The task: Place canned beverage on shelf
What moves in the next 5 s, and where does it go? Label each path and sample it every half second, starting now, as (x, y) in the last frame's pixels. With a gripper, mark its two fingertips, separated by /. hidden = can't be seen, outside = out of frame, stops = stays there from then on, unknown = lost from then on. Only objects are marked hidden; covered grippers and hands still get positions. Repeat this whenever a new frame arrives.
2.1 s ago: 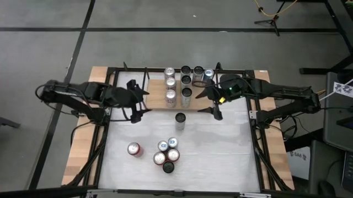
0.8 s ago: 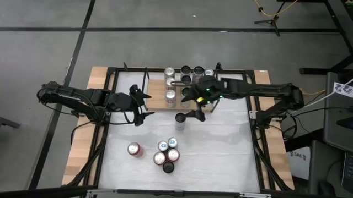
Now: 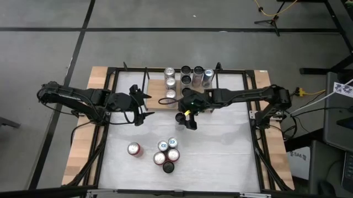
slim silver can with black top: (180, 122) (180, 122) (180, 122) (180, 122) (179, 122) (178, 127) (177, 129) (177, 130) (177, 130) (176, 130) (181, 132)
robot's right gripper: (179, 124)/(179, 110) (179, 125)/(178, 112) (178, 123)/(179, 110) (178, 122)/(180, 108) (177, 124)/(180, 110) (177, 126)/(180, 112) (178, 125)/(184, 113) (176, 119)/(187, 114) (173, 119)/(186, 118) (174, 121)/(186, 121) (177, 123)/(187, 122)

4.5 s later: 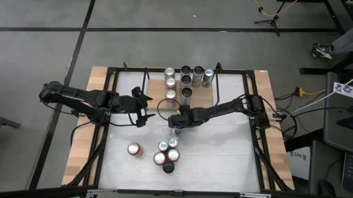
slim silver can with black top: (176, 130) (181, 132) (186, 133) (193, 128) (179, 117) (178, 113) (199, 111) (214, 114) (204, 123) (198, 128) (196, 128)
robot's left gripper: (153, 100)/(156, 114) (154, 100)/(156, 114) (154, 100)/(156, 114) (156, 100)/(158, 114) (161, 96)/(165, 110) (159, 100)/(161, 114) (159, 100)/(161, 114) (158, 95)/(162, 109) stops
robot's right gripper: (174, 121)/(186, 121) (177, 123)/(187, 122) (179, 125)/(187, 123) (189, 121)/(197, 117) (174, 117)/(180, 109) (167, 119)/(172, 110) (196, 113)/(201, 104) (207, 117)/(212, 111) (198, 124)/(201, 115) (192, 129)/(195, 120) (191, 131)/(194, 121)

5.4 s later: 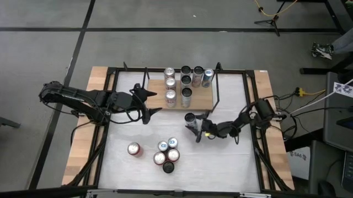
slim silver can with black top: (192, 123) (189, 123) (189, 124) (189, 124) (188, 124) (185, 125) (185, 125) (185, 125) (184, 124) (182, 123) (181, 122)
robot's left gripper: (157, 94)/(162, 108) (159, 95)/(164, 108) (175, 104)/(180, 117) (182, 111)/(187, 123) (184, 114)/(187, 126) (183, 115)/(187, 126) (184, 116)/(187, 125) stops
robot's right gripper: (186, 125)/(190, 116) (182, 125)/(184, 116) (182, 126)/(184, 116) (182, 126)/(184, 116) (181, 126)/(184, 116) (178, 126)/(181, 117) (178, 126)/(181, 117) (178, 126)/(181, 117) (177, 128)/(182, 115) (180, 129)/(184, 115) (188, 129)/(190, 114)

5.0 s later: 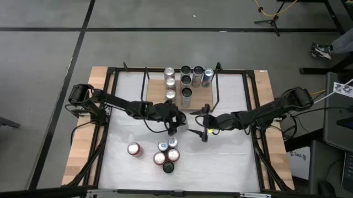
robot's left gripper: (184, 114)/(185, 123) (183, 114)/(183, 123) (181, 113)/(182, 121) (181, 113)/(183, 123) (181, 113)/(183, 123) (182, 110)/(183, 120) (171, 101)/(172, 112) (160, 98)/(161, 109) stops
robot's right gripper: (188, 129)/(190, 114) (189, 129)/(191, 114) (189, 128)/(191, 113) (189, 128)/(191, 113) (189, 128)/(190, 113) (187, 128)/(188, 113) (185, 125)/(186, 108) (175, 123)/(176, 108) (175, 127)/(177, 113) (177, 125)/(178, 111) (177, 124)/(178, 110)

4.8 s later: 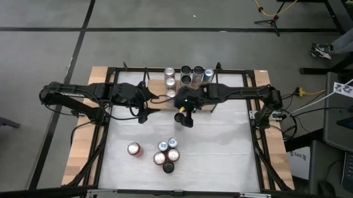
slim silver can with black top: (179, 122) (179, 122) (179, 122) (179, 122) (179, 122) (180, 122) (180, 121) (182, 120) (186, 118) (195, 116) (202, 107)
robot's right gripper: (177, 121)/(178, 107) (178, 124)/(179, 111) (179, 126)/(180, 112) (177, 125)/(178, 112) (177, 125)/(178, 112) (178, 126)/(179, 113) (178, 124)/(179, 115) (181, 122)/(182, 113) (186, 122)/(186, 113) (195, 118)/(195, 108) (206, 113)/(206, 104)

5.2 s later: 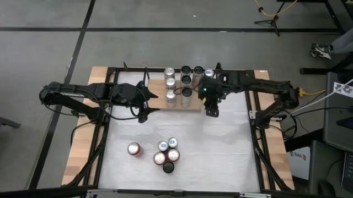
slim silver can with black top: (205, 103) (201, 96) (199, 91) (198, 88) stops
robot's right gripper: (205, 109)/(206, 100) (201, 97)/(202, 89) (198, 93)/(199, 84) (198, 91)/(199, 83) (196, 90)/(197, 82) (197, 89)/(198, 81) (198, 90)/(199, 82) (197, 90)/(198, 82) (197, 91)/(198, 81) (196, 89)/(197, 79) (195, 86)/(196, 76)

